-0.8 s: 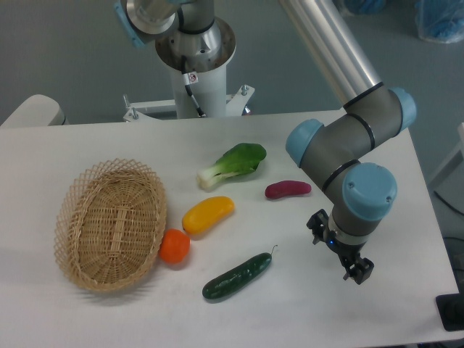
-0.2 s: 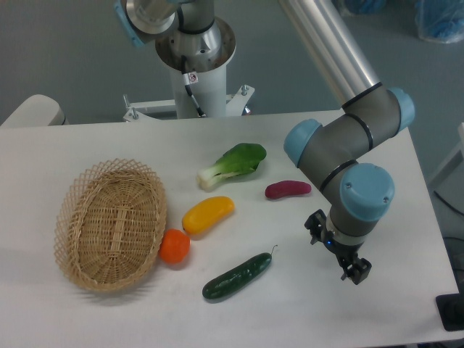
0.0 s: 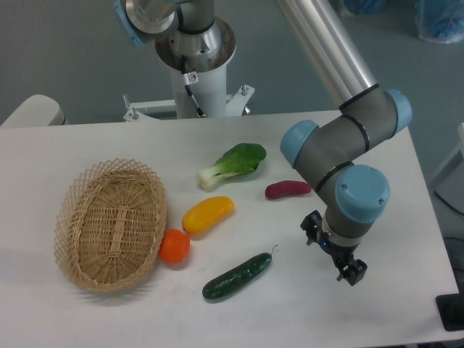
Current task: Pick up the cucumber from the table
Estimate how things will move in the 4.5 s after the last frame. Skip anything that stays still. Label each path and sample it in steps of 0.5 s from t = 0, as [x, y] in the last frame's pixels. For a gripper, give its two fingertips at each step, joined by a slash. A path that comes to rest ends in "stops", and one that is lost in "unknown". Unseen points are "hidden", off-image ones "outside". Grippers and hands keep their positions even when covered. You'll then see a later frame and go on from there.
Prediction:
dark green cucumber: [237, 276] [237, 276] [237, 276] [237, 276] [237, 276] [241, 276] [266, 265] [294, 256] [312, 253] [328, 251]
gripper: [339, 276]/[311, 243] [313, 268]/[287, 236] [268, 280]/[239, 251] [248, 287]/[221, 258] [239, 296]/[214, 272] [229, 289]/[225, 284] [255, 281]/[249, 276] [304, 267]/[299, 263] [322, 267]/[317, 262] [320, 268]/[315, 263]

